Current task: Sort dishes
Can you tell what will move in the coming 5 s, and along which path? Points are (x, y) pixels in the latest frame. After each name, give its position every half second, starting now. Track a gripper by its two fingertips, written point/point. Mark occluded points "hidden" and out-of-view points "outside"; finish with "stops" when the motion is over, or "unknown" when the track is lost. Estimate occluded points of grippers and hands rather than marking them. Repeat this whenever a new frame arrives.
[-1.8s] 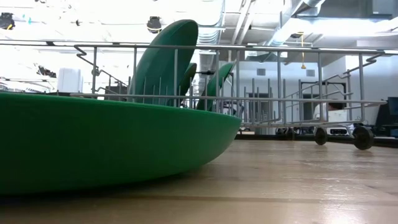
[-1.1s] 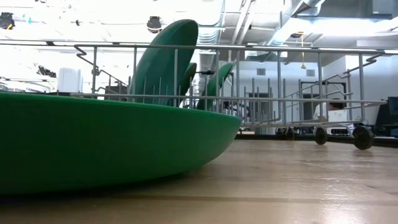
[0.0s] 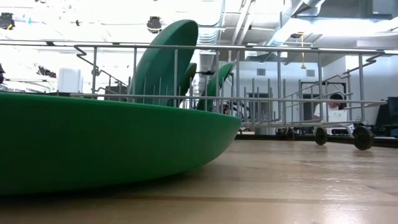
robot's right gripper: outside (315, 17)/(326, 24) (307, 33)/(321, 37) (274, 34)/(287, 42) (274, 29)/(287, 39) (287, 28)/(301, 37) (281, 34)/(294, 42) stops

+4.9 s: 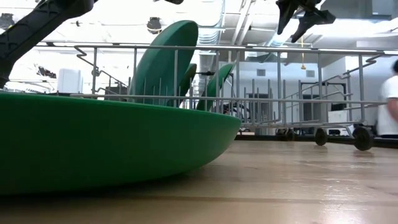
robot's right gripper: (279, 35)/(292, 43) (279, 35)/(292, 42) (277, 34)/(290, 42) (273, 33)/(284, 41) (278, 40)/(289, 46) (277, 40)/(289, 46) (290, 25)/(303, 33) (291, 14)/(304, 24) (272, 1)/(282, 14) outside/(272, 0) outside

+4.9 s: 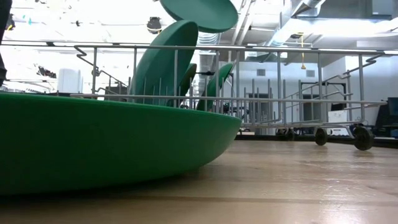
green plate: (199, 9) (201, 9) (202, 8) (204, 7) (203, 6) (204, 6) (207, 5) (210, 4) (218, 3) (234, 2) (244, 6)
robot's right gripper: outside outside outside outside outside outside outside/(239, 7) (236, 4)/(238, 5) (245, 1)/(245, 1) outside outside

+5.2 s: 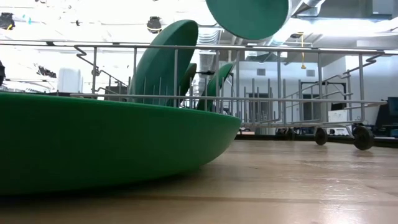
green plate: (248, 7) (252, 8) (256, 6) (253, 5) (252, 5) (248, 4) (256, 1) (233, 3) (220, 5) (213, 6) (200, 2)

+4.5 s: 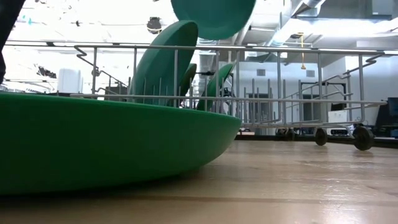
green plate: (213, 6) (200, 2) (199, 1) (203, 1) (218, 1) (233, 1) hidden hidden hidden hidden hidden

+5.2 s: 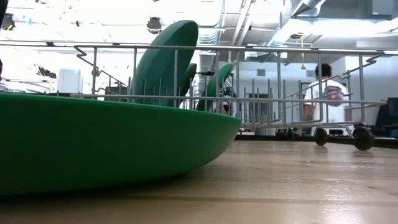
green plate: hidden hidden hidden (220, 1) (220, 2) (221, 3) (219, 3) (219, 3) (229, 3) (233, 2) (216, 0)

